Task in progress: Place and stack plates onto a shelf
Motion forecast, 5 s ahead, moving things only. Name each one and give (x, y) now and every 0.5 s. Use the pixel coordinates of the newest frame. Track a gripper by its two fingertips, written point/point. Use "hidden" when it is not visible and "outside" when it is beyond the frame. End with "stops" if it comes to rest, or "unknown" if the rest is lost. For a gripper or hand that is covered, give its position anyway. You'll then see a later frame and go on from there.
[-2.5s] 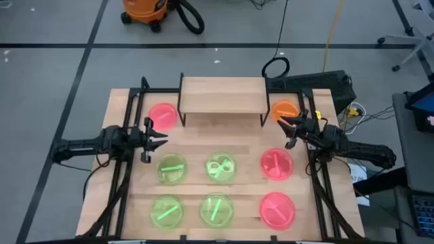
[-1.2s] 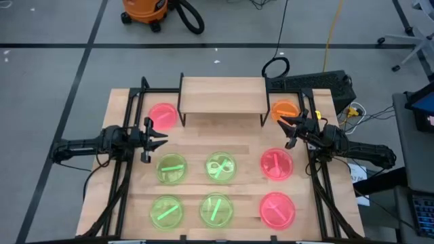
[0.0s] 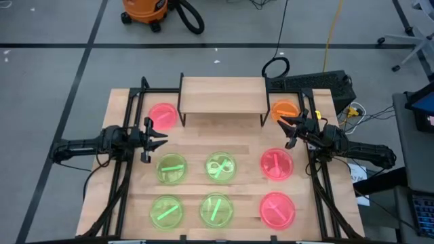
robot's right gripper: (277, 121)/(279, 117) (277, 121)/(279, 117) (277, 121)/(279, 117) (277, 121)/(279, 117) (277, 121)/(279, 117) (282, 115)/(284, 111) (280, 121)/(281, 117) (262, 128)/(263, 124) (244, 148)/(245, 144) (236, 163)/(235, 158) (236, 172)/(235, 168)

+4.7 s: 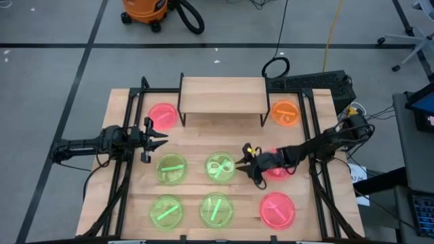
green translucent plate: (220, 167) (220, 167) (220, 167) (220, 166) (220, 160) (221, 138) (235, 103) (243, 92) (240, 94) stops
robot's right gripper: (236, 167)/(234, 163) (235, 174)/(234, 170) (236, 176)/(234, 172) (233, 173)/(232, 170) (230, 171)/(230, 171) (222, 157)/(222, 157) (236, 106)/(236, 106) (237, 103)/(237, 103) (235, 107)/(235, 107) (232, 106)/(233, 103) (230, 118)/(231, 112)

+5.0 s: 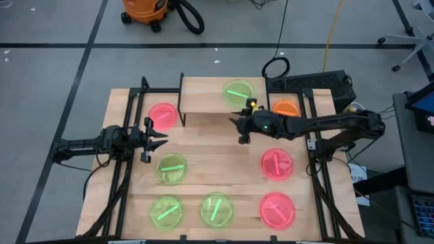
robot's left gripper: (168, 137)/(168, 141) (168, 137)/(168, 141) (168, 137)/(168, 141) (159, 130)/(158, 135) (142, 123)/(140, 128) (164, 120)/(165, 123) (188, 144)/(188, 148) (173, 172)/(173, 177) (170, 186)/(170, 191) (171, 184)/(171, 189) (172, 182)/(172, 186)
robot's right gripper: (230, 118)/(231, 112) (244, 131)/(245, 126) (248, 138)/(249, 132) stops

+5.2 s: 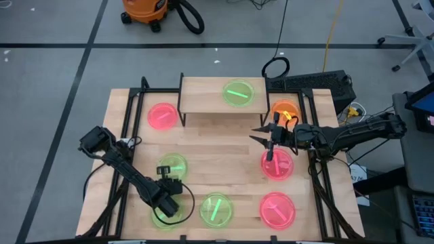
green translucent plate: (172, 168) (183, 153) (207, 124) (228, 95) (238, 86) (240, 94) stops
robot's left gripper: (171, 183)/(172, 184) (177, 171)/(177, 171) (201, 137)/(201, 137) (221, 108)/(221, 108) (228, 104)/(228, 104) (230, 101)/(229, 104) (226, 96)/(225, 100) (202, 105)/(203, 110) (196, 129)/(197, 133) stops
robot's right gripper: (250, 135)/(251, 130) (250, 135)/(251, 130) (257, 130)/(258, 124) (262, 129)/(264, 123) (263, 127)/(264, 122) (262, 127)/(264, 122) (262, 129)/(263, 124) (255, 136)/(256, 130) (252, 152)/(252, 147) (258, 170)/(258, 165) (267, 179)/(267, 175)

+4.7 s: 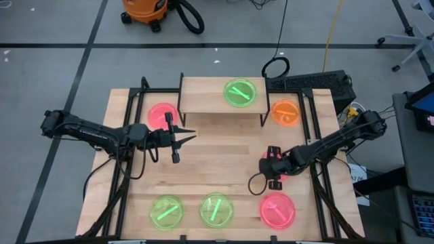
pink translucent plate: (277, 164) (277, 164) (276, 163) (266, 159) (249, 137) (241, 110) (239, 87) (238, 91) stops
robot's left gripper: (196, 131)/(197, 136) (196, 132)/(197, 136) (196, 132)/(197, 136) (196, 132)/(197, 136) (196, 132)/(197, 136) (196, 132)/(197, 136) (196, 132)/(197, 136) (196, 132)/(197, 136) (196, 133)/(197, 137) (196, 132)/(197, 136) (178, 125)/(180, 127)
robot's right gripper: (265, 173)/(265, 169) (267, 180)/(267, 175) (269, 178)/(270, 173) (269, 173)/(269, 173) (250, 155)/(250, 155) (239, 109)/(239, 109) (235, 98)/(235, 98) (232, 103)/(232, 103) (235, 105)/(237, 101) (239, 110)/(241, 105) (249, 132)/(250, 126)

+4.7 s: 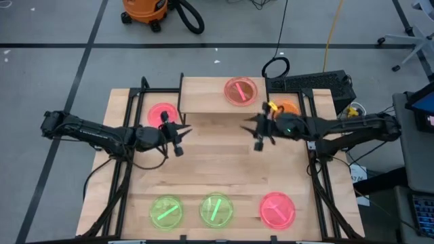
pink translucent plate: (163, 116) (163, 116) (163, 116) (163, 116) (163, 116) (163, 116) (162, 115) (158, 112) (173, 100) (213, 87) (234, 90)
robot's left gripper: (190, 125)/(192, 129) (171, 122)/(174, 125) (167, 127)/(169, 130) (168, 125)/(169, 128) (168, 125)/(169, 128) (169, 127)/(171, 129) (167, 125)/(167, 126) (169, 131)/(169, 131) (168, 107)/(168, 107) (213, 104)/(213, 104) (232, 104)/(232, 104)
robot's right gripper: (241, 125)/(242, 120) (255, 129)/(256, 124) (257, 129)/(259, 123) (257, 129)/(258, 123) (257, 130)/(258, 124) (257, 129)/(259, 123) (258, 128)/(259, 122) stops

